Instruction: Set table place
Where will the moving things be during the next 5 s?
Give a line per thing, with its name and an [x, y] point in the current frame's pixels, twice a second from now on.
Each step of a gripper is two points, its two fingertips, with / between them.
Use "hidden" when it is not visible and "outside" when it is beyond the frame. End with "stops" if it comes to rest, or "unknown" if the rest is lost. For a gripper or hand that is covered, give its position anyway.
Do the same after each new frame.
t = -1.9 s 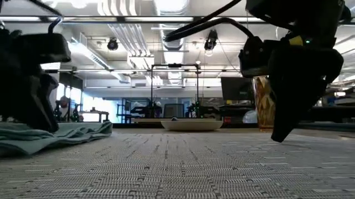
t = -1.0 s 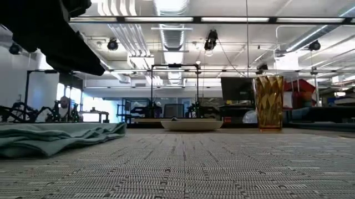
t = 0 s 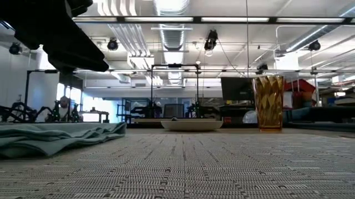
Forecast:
silver fork: hidden hidden hidden [262, 58] [168, 44] [144, 34] [143, 36] [136, 40] [103, 46] [58, 99] [61, 117]
left gripper: [105, 70]/[108, 67] [105, 69]/[108, 66] [106, 66]/[108, 62] [100, 50]/[103, 43] [97, 39]/[99, 24] [127, 48]/[134, 36] [144, 47]/[151, 37] [145, 45]/[149, 40] [118, 48]/[121, 44] [78, 102]/[82, 98] [66, 129]/[70, 125]
right gripper: outside outside outside [259, 61]/[263, 60] [162, 34]/[165, 40] [139, 19]/[141, 25] [138, 20]/[141, 26] [147, 23]/[151, 32] [195, 31]/[199, 43] [213, 74]/[216, 87] [212, 93]/[217, 103]

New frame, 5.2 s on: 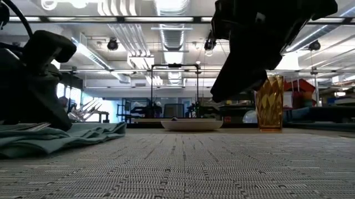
silver fork: [62, 117] [64, 124] [64, 131] [64, 131] [64, 131] [58, 130] stops
left gripper: [67, 129]/[71, 125] [70, 129]/[74, 125] [44, 126]/[67, 122] [77, 81]/[82, 69] [71, 122]/[80, 118] [64, 131]/[74, 129] [89, 105]/[96, 100] [116, 94]/[122, 89] [127, 94]/[135, 88] [131, 92]/[139, 86] [135, 89]/[143, 83]
right gripper: [211, 92]/[216, 102] [211, 92]/[216, 101] [211, 92]/[216, 101] [211, 92]/[215, 101] [211, 92]/[215, 101] [211, 92]/[215, 101] [220, 93]/[224, 101] [290, 99]/[295, 103] outside outside outside

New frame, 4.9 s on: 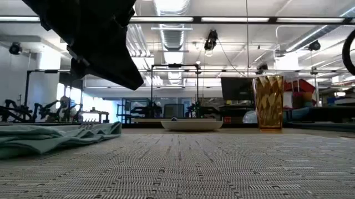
silver spoon: hidden hidden [339, 87] [332, 104] [324, 124] [324, 134] stops
right gripper: outside outside outside outside [335, 132]/[343, 132] [331, 140]/[344, 140] outside outside outside [352, 137]/[354, 137] [352, 137]/[354, 137]

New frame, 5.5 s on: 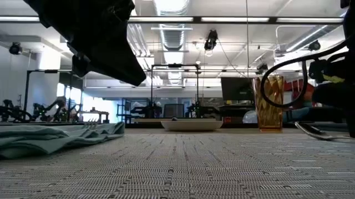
silver table knife: [347, 137] [347, 137] [347, 136] [345, 135] [345, 134] [344, 133] [343, 131] [338, 108] [327, 82] [315, 96] [310, 110]
left gripper: [138, 86]/[145, 78] [138, 85]/[145, 78] [138, 85]/[145, 78] [138, 85]/[146, 77] [138, 85]/[146, 77] [138, 85]/[146, 77] [138, 84]/[147, 77] [137, 82]/[144, 75] [135, 78]/[140, 71] [136, 75]/[141, 68] [136, 74]/[141, 67]
right gripper: [352, 137]/[354, 137] [351, 137]/[354, 137] [351, 137]/[354, 137] [353, 137]/[354, 137] [353, 137]/[354, 137] outside outside outside [326, 88]/[332, 89] [295, 95]/[300, 96] [278, 104]/[283, 105]

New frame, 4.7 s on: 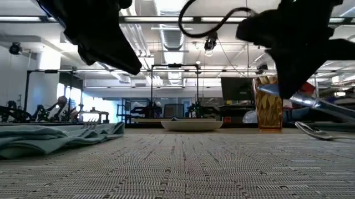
silver table knife: [311, 102] [310, 113] [314, 132] [314, 134] [314, 138] [314, 143] stops
left gripper: [136, 74]/[141, 67] [136, 74]/[141, 67] [136, 74]/[141, 67] [137, 73]/[141, 67] [137, 73]/[141, 67] [149, 65]/[153, 58] [177, 46]/[182, 35] [235, 76]/[240, 67] [244, 95]/[249, 88] [239, 109]/[244, 103] [234, 122]/[240, 118]
right gripper: [282, 98]/[287, 98] [277, 107]/[281, 107] [285, 132]/[290, 133] [279, 132]/[292, 129] [274, 126]/[292, 123] [285, 112]/[298, 112] [316, 100]/[322, 100] outside outside outside [330, 96]/[337, 98]

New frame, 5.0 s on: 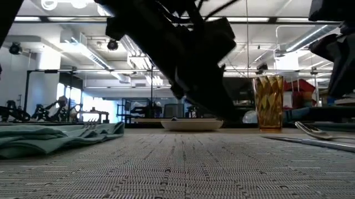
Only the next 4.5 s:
left gripper: [234, 122]/[240, 118] [219, 114]/[223, 109] [217, 111]/[221, 105] [218, 110]/[222, 104] [218, 113]/[222, 109] [216, 115]/[220, 111] [215, 115]/[220, 111] [209, 110]/[214, 105] [175, 84]/[180, 79] [129, 69]/[133, 64]
right gripper: [330, 96]/[337, 98] [308, 96]/[314, 97] [285, 119]/[291, 120] [276, 130]/[282, 132] [275, 128]/[281, 129] [276, 134]/[283, 136] [281, 136]/[288, 138] [281, 125]/[288, 127] [255, 88]/[259, 91] [210, 90]/[214, 93]

